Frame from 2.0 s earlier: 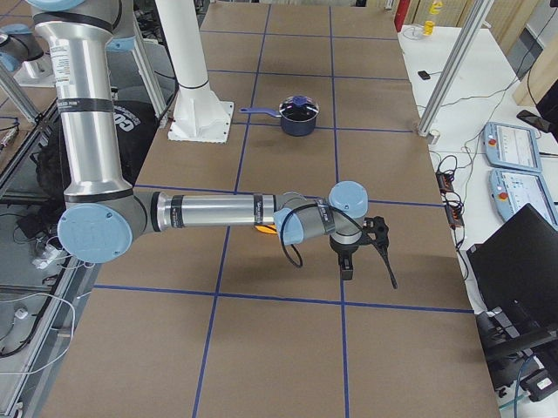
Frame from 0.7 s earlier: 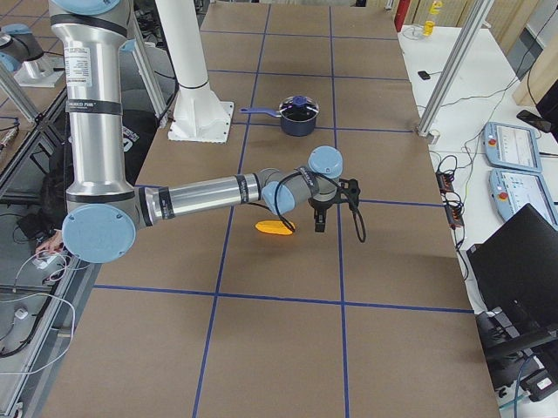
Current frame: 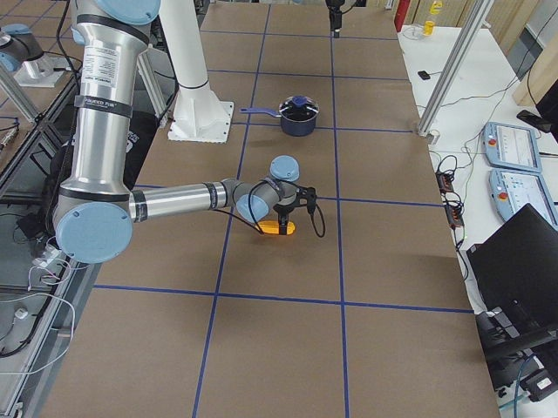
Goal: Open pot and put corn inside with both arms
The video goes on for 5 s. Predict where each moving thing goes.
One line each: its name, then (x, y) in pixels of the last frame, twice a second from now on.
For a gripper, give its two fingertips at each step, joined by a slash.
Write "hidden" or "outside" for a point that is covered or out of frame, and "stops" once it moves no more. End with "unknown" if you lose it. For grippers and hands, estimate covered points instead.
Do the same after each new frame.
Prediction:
yellow corn cob: (276, 227) (276, 227) (276, 225) (278, 222) (300, 206) (323, 189) (327, 188) (327, 189) (328, 190) (328, 190) (331, 178)
glass lid with blue knob: (299, 107) (299, 107) (299, 107) (299, 107) (299, 107) (299, 107) (299, 107) (299, 107) (299, 106) (300, 103) (302, 87)
robot's left gripper: (332, 32)/(335, 38) (335, 40)/(339, 47) (337, 44)/(341, 51) (332, 59)/(336, 68) (316, 78)/(319, 89) (308, 89)/(310, 101) (304, 94)/(306, 106) (300, 97)/(302, 109) (300, 100)/(300, 108) (300, 100)/(300, 107) (306, 78)/(305, 85)
robot's right gripper: (284, 210)/(283, 232) (275, 215)/(275, 234) (274, 220)/(274, 229) (281, 217)/(281, 226) (310, 200)/(310, 208) (324, 186)/(324, 195) (325, 186)/(326, 194) (326, 187)/(326, 196) (326, 188)/(326, 196) (326, 188)/(326, 196) (329, 182)/(329, 190)

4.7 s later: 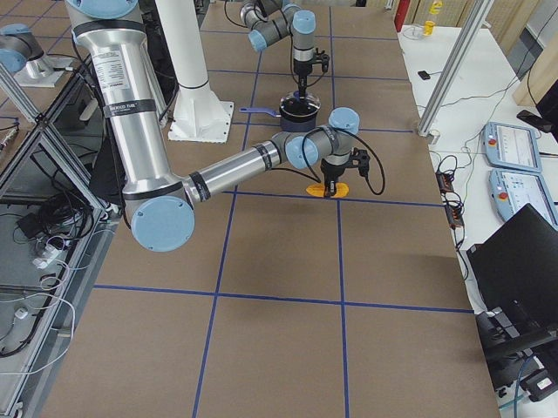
yellow corn cob: (328, 190) (332, 170) (335, 149) (324, 119) (313, 109) (308, 107) (303, 107) (301, 112) (300, 116) stops
glass lid with blue knob: (300, 102) (303, 78) (306, 56) (310, 49) (312, 50) (312, 52) stops
robot's left gripper: (302, 95)/(301, 103) (307, 64)/(305, 71) (309, 44)/(305, 51) (313, 40)/(309, 46) (315, 42)/(311, 47) (316, 43)/(311, 48) stops
robot's right gripper: (326, 188)/(326, 196) (333, 172)/(334, 180) (334, 138)/(333, 145) (323, 117)/(322, 123) (313, 108)/(311, 114) (308, 105)/(306, 110) (302, 106)/(301, 111) (297, 111)/(295, 116) (303, 107)/(300, 117) (312, 102)/(309, 116) (314, 104)/(312, 118)

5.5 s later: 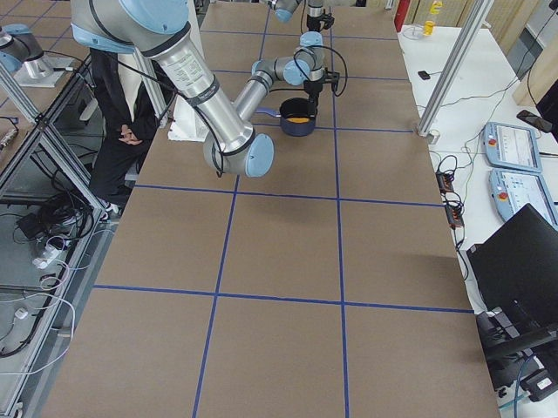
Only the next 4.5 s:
robot's left gripper: (312, 48)/(307, 52) (312, 48)/(308, 52) (312, 48)/(308, 53) (312, 48)/(308, 53) (313, 48)/(308, 53) (315, 45)/(308, 51) (331, 19)/(324, 24) outside/(331, 0) outside outside
robot's right gripper: (316, 106)/(313, 119) (317, 106)/(314, 120) (317, 106)/(315, 119) (317, 107)/(315, 120) (317, 108)/(315, 121) (328, 108)/(326, 123) (358, 137)/(360, 155) (366, 181)/(372, 203) (361, 207)/(368, 232) (346, 215)/(352, 241)

